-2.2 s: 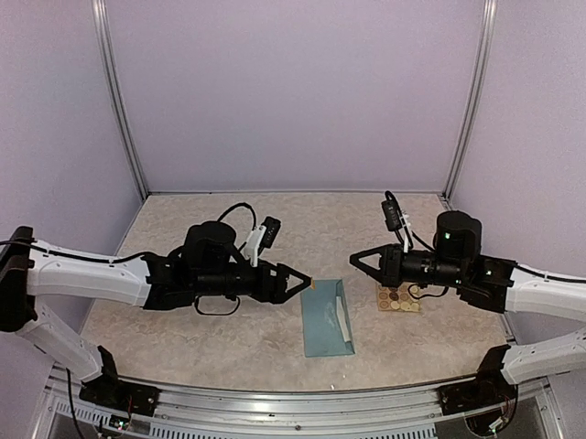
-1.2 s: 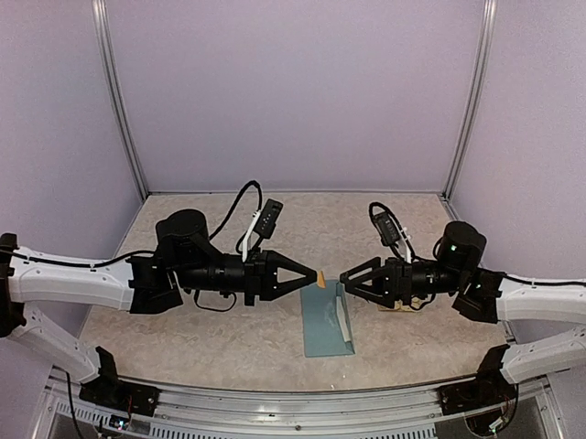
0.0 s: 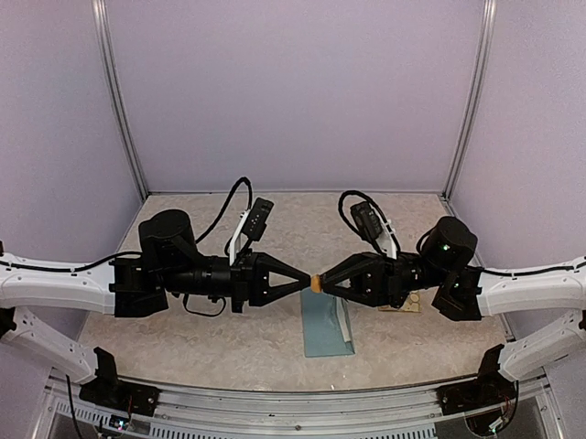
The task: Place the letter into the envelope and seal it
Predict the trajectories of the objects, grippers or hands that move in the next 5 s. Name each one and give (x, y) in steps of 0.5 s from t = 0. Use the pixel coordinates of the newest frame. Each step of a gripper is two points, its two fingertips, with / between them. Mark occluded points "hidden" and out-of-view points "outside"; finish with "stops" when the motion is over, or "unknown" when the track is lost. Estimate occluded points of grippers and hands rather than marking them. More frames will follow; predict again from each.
blue envelope: (327, 317) (327, 317) (327, 317) (327, 317) (327, 317) (327, 317) (327, 318) (321, 324) (295, 333) (289, 344) (292, 349)
round seal sticker: (316, 284) (316, 283) (314, 284) (316, 279) (324, 272) (372, 266) (381, 273) (377, 277) (368, 284) (344, 304) (321, 314)
folded white letter: (334, 318) (334, 318) (334, 318) (334, 318) (334, 318) (334, 318) (334, 318) hidden hidden hidden (292, 343)
robot's left gripper: (309, 280)/(309, 280) (308, 280)/(308, 280) (308, 280)/(308, 280) (305, 274)/(309, 286) (292, 261)/(303, 273) (330, 270)/(342, 275) (353, 283)/(364, 288) (330, 300)/(341, 306) (293, 307)/(305, 312) (269, 330)/(282, 335) (271, 326)/(276, 328)
robot's right gripper: (324, 287)/(318, 283) (322, 284)/(319, 281) (319, 283)/(318, 283) (319, 276)/(319, 276) (326, 270)/(326, 270) (377, 265)/(377, 265) (386, 272)/(386, 272) (381, 276)/(381, 276) (373, 281)/(373, 281) (348, 302)/(348, 302) (324, 314)/(324, 313)

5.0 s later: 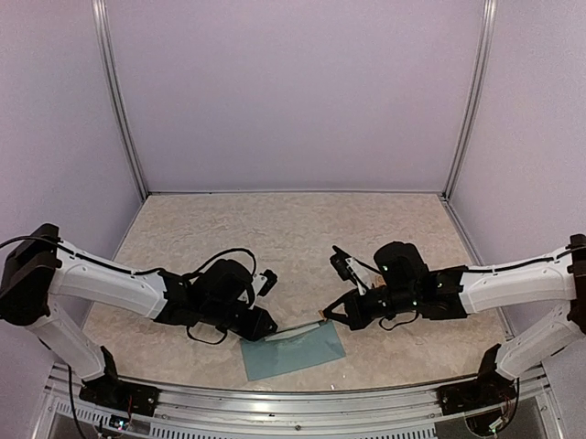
round seal sticker: (322, 315) (313, 314) (308, 318) (298, 329) (294, 343) (294, 345) (295, 348) (295, 350) stops
robot's left gripper: (270, 326)/(276, 329) (277, 323)/(282, 325) (283, 332)/(285, 333) (280, 341)/(282, 342) stops
robot's right gripper: (325, 313)/(325, 313) (315, 310)/(315, 310) (310, 318)/(310, 317) (301, 327)/(301, 327) (296, 341)/(296, 341) (297, 345)/(297, 344) (296, 345)/(296, 345) (294, 350)/(294, 350) (291, 353)/(291, 353) (284, 354)/(291, 347) (292, 348)/(292, 348)

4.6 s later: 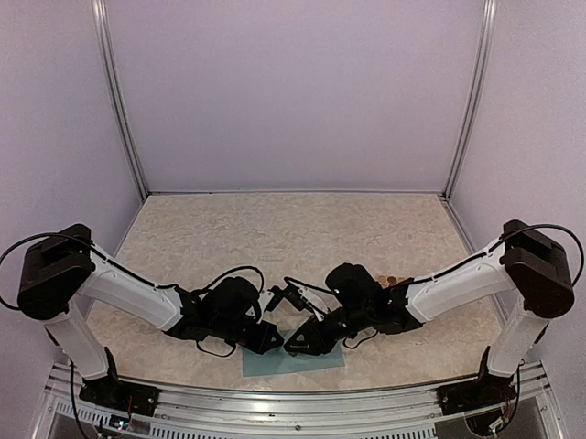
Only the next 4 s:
robot's left gripper: (281, 342)/(282, 343) (281, 343)/(282, 343) (281, 343)/(282, 343) (281, 342)/(282, 343) (281, 342)/(282, 343) (281, 342)/(282, 343) (274, 339)/(277, 340) (217, 255)/(245, 251) (125, 249)/(149, 234)
robot's right gripper: (285, 349)/(290, 344) (292, 349)/(292, 349) (287, 353)/(288, 353) (286, 356)/(287, 355) (288, 353)/(288, 353) (293, 351)/(293, 351) (300, 343)/(301, 342) (312, 292)/(334, 286) (387, 243)/(410, 245)

